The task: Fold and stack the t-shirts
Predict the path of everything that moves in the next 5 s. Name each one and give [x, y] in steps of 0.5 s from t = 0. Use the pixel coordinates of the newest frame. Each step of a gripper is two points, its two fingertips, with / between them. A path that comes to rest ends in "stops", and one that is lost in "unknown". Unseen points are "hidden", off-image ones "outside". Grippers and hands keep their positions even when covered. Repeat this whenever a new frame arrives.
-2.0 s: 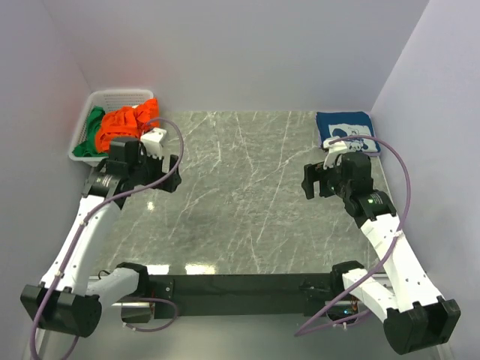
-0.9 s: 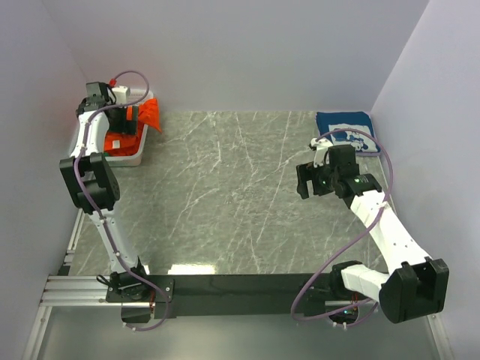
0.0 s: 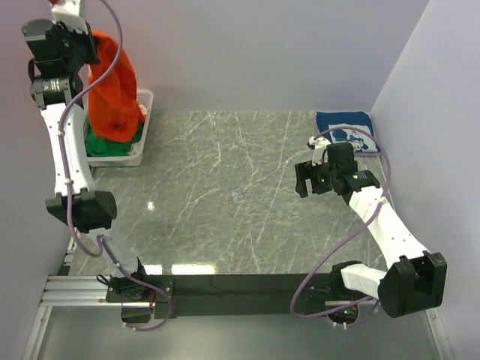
orange t-shirt: [113, 92] [197, 84] [235, 183] [240, 204] [240, 204] [240, 204] [240, 204] [236, 200] [235, 194] [242, 179] [237, 141]
robot's left gripper: [96, 39]/[97, 39] [165, 16]/[165, 16] [193, 116]/[198, 117] [171, 166]/[187, 180] [193, 179]/[199, 199] [215, 188]/[216, 201] [216, 195]/[217, 198] [187, 155]/[187, 155] [179, 139]/[179, 139] [165, 123]/[165, 123] [134, 85]/[134, 85]
robot's right gripper: [296, 189]/[317, 182] [301, 181]/[323, 175] [307, 179]/[329, 175] [296, 203]/[310, 196] [282, 228]/[290, 220] [283, 239]/[290, 231] [291, 234]/[291, 234] [303, 220]/[303, 220] [312, 197]/[312, 197] [319, 163]/[319, 163] [343, 122]/[343, 122]

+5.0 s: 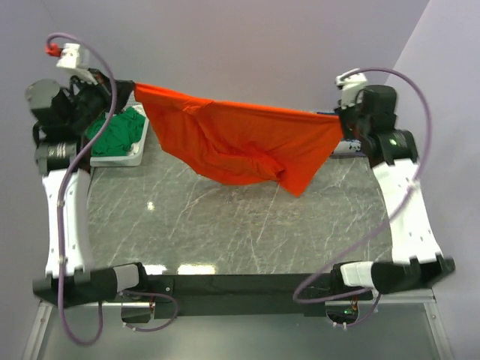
orange t-shirt: [236, 138] [244, 155] [251, 194] [244, 207] [242, 197] [243, 195] [245, 203] [245, 205] [244, 203] [240, 195] [239, 190]
robot's left gripper: [131, 84]/[131, 84] [92, 110]/[92, 110] [102, 103]/[102, 103] [161, 152]/[161, 152] [167, 128]/[167, 128] [169, 137]/[169, 137] [174, 181]/[177, 179] [162, 160]/[175, 157] [164, 172]/[174, 171] [166, 152]/[166, 152] [159, 144]/[172, 145]
robot's right gripper: [346, 120]/[346, 120] [415, 118]/[415, 118] [371, 108]/[371, 108] [310, 147]/[310, 147] [305, 139]/[305, 139] [310, 130]/[310, 130] [314, 144]/[314, 144] [309, 138]/[315, 131] [298, 156]/[301, 152] [301, 153]/[304, 150] [301, 148]/[312, 139]

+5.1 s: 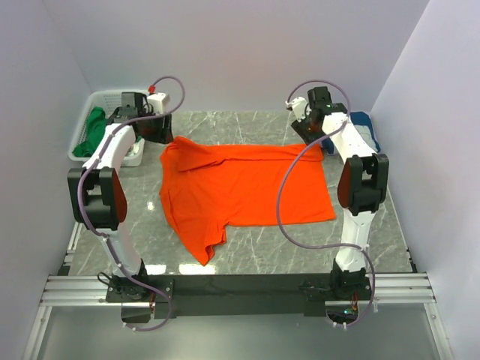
robot's left gripper: [162, 137]/[174, 140] [180, 159]/[190, 165] [181, 167]/[186, 171] [183, 166]/[183, 166] [180, 159]/[180, 159] [179, 156]/[179, 156] [175, 156]/[175, 156] [174, 185]/[174, 185] [165, 155]/[174, 159] [165, 149]/[173, 152] [159, 149]/[167, 154]
robot's right gripper: [306, 144]/[315, 137] [309, 161]/[316, 152] [311, 161]/[316, 154] [312, 162]/[318, 152] [315, 162]/[319, 155] [317, 158]/[317, 158] [318, 154]/[318, 154] [318, 157]/[318, 157] [316, 152]/[320, 143] [309, 156]/[313, 151] [310, 158]/[314, 153]

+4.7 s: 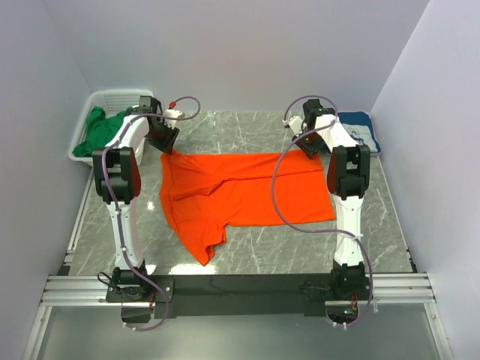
robot's left gripper: [163, 148]/[171, 153] [161, 149]/[168, 154] [164, 151]/[164, 151] [162, 147]/[162, 147] [160, 134]/[168, 138] [165, 152]/[173, 155] [166, 154]/[173, 157] stops
robot's right gripper: [309, 158]/[314, 153] [310, 158]/[314, 153] [312, 159]/[316, 154] [312, 161]/[317, 156] [312, 155]/[317, 150] [312, 175]/[316, 170] [315, 175]/[319, 170] [317, 169]/[317, 169] [318, 176]/[318, 176] [315, 176]/[319, 170] [316, 173]/[317, 171]

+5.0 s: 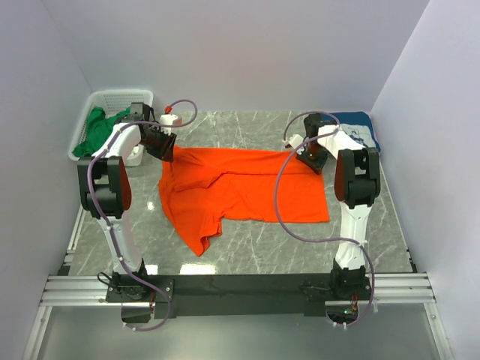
robot's left gripper: [167, 157]/[173, 161] [167, 157]/[173, 161] [167, 157]/[173, 161] [167, 157]/[173, 161] [169, 161]/[174, 165] [177, 181]/[182, 186] [178, 187]/[179, 188] [178, 189]/[178, 189] [175, 193]/[179, 197] [173, 175]/[178, 178] [174, 169]/[180, 171]
robot's right gripper: [316, 173]/[318, 171] [316, 172]/[319, 168] [316, 169]/[316, 169] [317, 170]/[317, 170] [318, 180]/[318, 180] [317, 176]/[317, 176] [317, 175]/[317, 175] [317, 176]/[317, 176] [316, 177]/[318, 173] [306, 167]/[309, 163] [301, 163]/[304, 161]

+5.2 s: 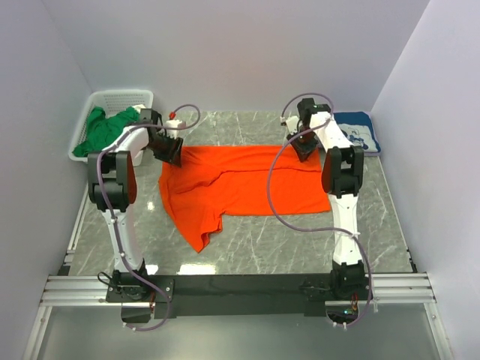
robot's left gripper: [173, 162]/[182, 165] [172, 193]/[179, 202] [178, 221]/[182, 234] [186, 226]/[187, 240] [183, 230]/[183, 239] [173, 206]/[176, 215] [175, 219]/[177, 229] [172, 228]/[172, 228] [167, 231]/[167, 231] [167, 189]/[167, 189] [169, 184]/[169, 184]
robot's right gripper: [300, 161]/[304, 158] [313, 191]/[321, 180] [317, 218]/[323, 205] [322, 213]/[322, 212] [323, 211]/[323, 211] [323, 210]/[323, 210] [324, 210]/[324, 210] [325, 211]/[325, 211] [328, 212]/[328, 212] [321, 179]/[321, 179] [316, 173]/[316, 172]

